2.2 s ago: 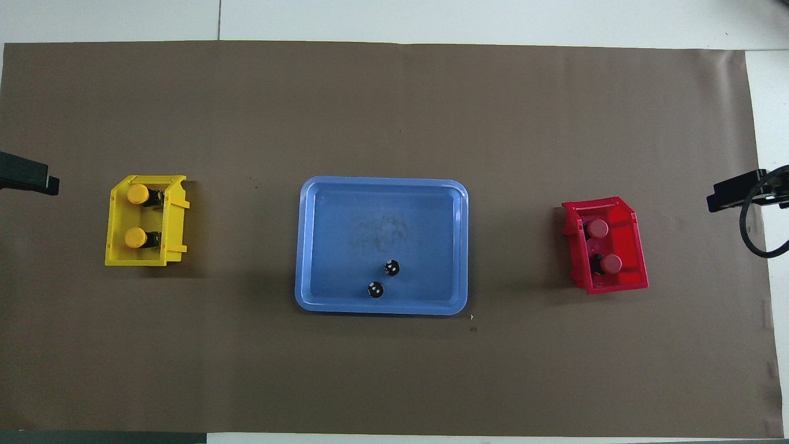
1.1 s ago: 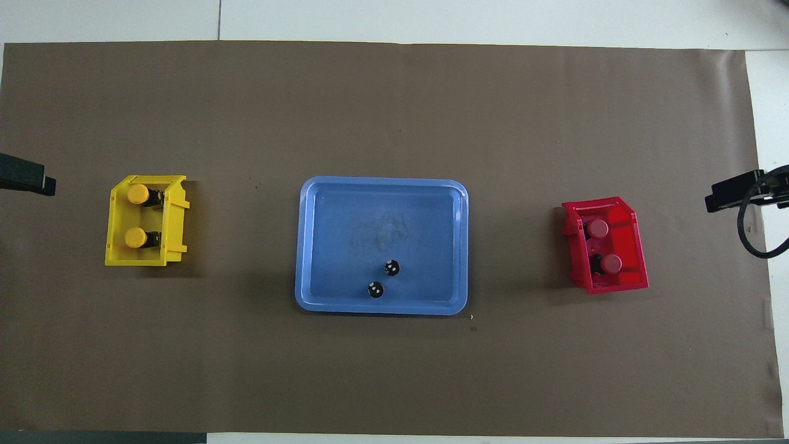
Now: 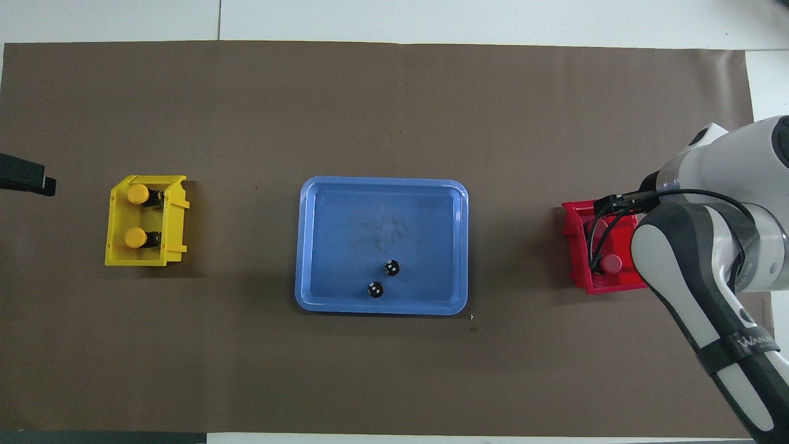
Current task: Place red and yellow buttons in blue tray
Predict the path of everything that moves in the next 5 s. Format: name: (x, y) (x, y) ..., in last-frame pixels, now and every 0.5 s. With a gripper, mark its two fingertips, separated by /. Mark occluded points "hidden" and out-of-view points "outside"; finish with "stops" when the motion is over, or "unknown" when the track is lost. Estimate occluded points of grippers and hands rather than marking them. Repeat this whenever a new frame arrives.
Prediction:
red button: (595, 228) (595, 228) (595, 228) (595, 228) (595, 228) (595, 228) (595, 228) (595, 228) (595, 216) (594, 194) hidden
robot's left gripper: (45, 186)/outside (45, 186)/outside (45, 186)/outside (45, 187)/outside (45, 187)/outside (45, 187)/outside (45, 187)/outside (45, 187)/outside (47, 196)/outside (86, 180)/(29, 183) (126, 173)/(93, 175)
robot's right gripper: (646, 206)/(603, 211) (631, 211)/(594, 215) (627, 215)/(591, 219) (624, 219)/(589, 223) (623, 221)/(588, 225) (622, 221)/(587, 225) (616, 222)/(588, 225) (611, 222)/(591, 225) (623, 218)/(603, 221) (607, 186)/(583, 189) (459, 202)/(435, 202)

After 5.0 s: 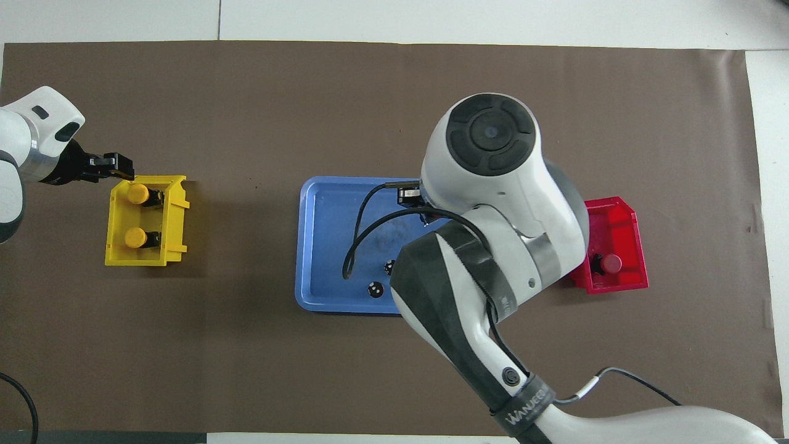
red button: (607, 264) (607, 264) (607, 264) (607, 264) (607, 264) (607, 264) (607, 264) (607, 264) (607, 264) (611, 263) (621, 258)
yellow button: (144, 195) (144, 195) (144, 195) (141, 194) (122, 192) (102, 189) (187, 195) (307, 205) (359, 212) stops
robot's left gripper: (126, 173)/(93, 175) (141, 179)/(104, 183) (149, 184)/(113, 188) (155, 189)/(120, 193) (150, 192)/(127, 195) (124, 192)/(102, 195) (201, 172)/(178, 176) (346, 198)/(325, 203) (363, 206)/(344, 210) (369, 207)/(337, 214) (296, 189)/(244, 202)
robot's right gripper: (461, 201)/(438, 201) (409, 204)/(388, 203) (408, 210)/(388, 210) (423, 194)/(383, 192) (591, 174)/(539, 174) (649, 231)/(607, 232) (632, 243)/(596, 245) (631, 252)/(596, 254) (627, 254)/(594, 257) (618, 259)/(598, 261) (634, 248)/(613, 250)

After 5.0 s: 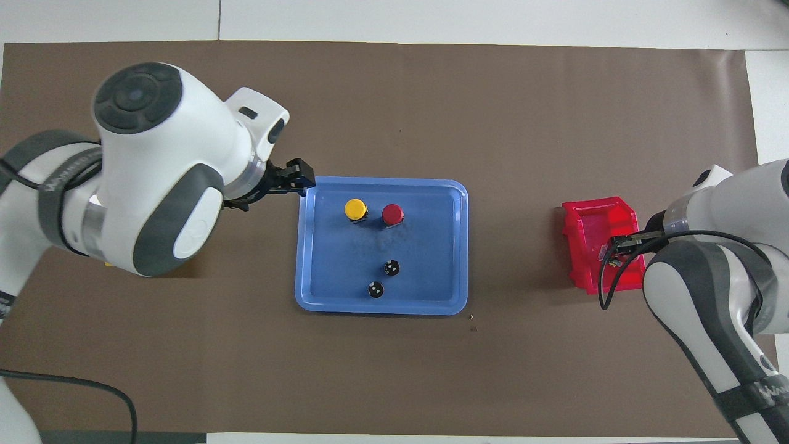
red button: (621, 259) (591, 215) (460, 211) (444, 225) (439, 227) stops
yellow button: hidden (142, 238) (142, 238) (142, 238) (142, 238) (142, 238) (142, 238) (142, 238) (105, 219) (227, 208) (312, 206)
robot's left gripper: (300, 189)/(248, 203) (120, 189)/(65, 197) (115, 224)/(77, 228) (134, 234)/(98, 237) (142, 232)/(107, 236) (147, 230)/(112, 232) (153, 229)/(118, 231) (147, 232)/(127, 234) (105, 209)/(81, 212) (291, 195)/(271, 203) (318, 194)/(299, 203)
robot's right gripper: (633, 248)/(612, 251) (606, 197)/(582, 199) (468, 204)/(446, 204) (457, 216)/(437, 216) (458, 220)/(423, 220) (557, 166)/(501, 157) (740, 180)/(670, 172) outside/(769, 197) outside/(777, 205) stops

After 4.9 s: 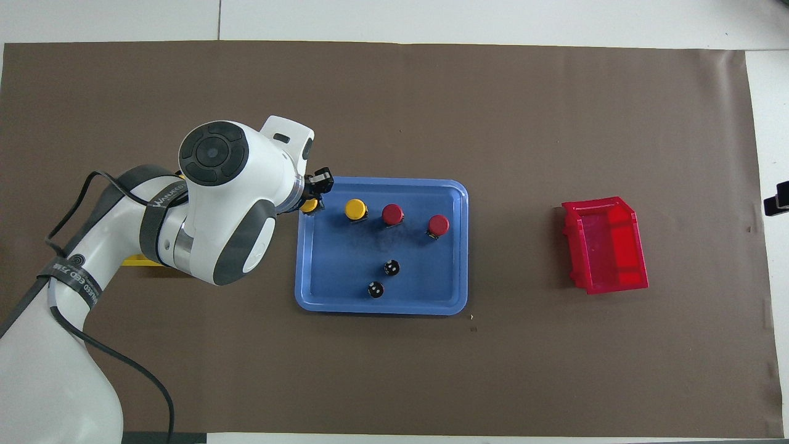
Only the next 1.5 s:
robot's left gripper: (315, 193)/(297, 202) (327, 201)/(309, 209) (331, 189)/(296, 206) (242, 190)/(185, 203)

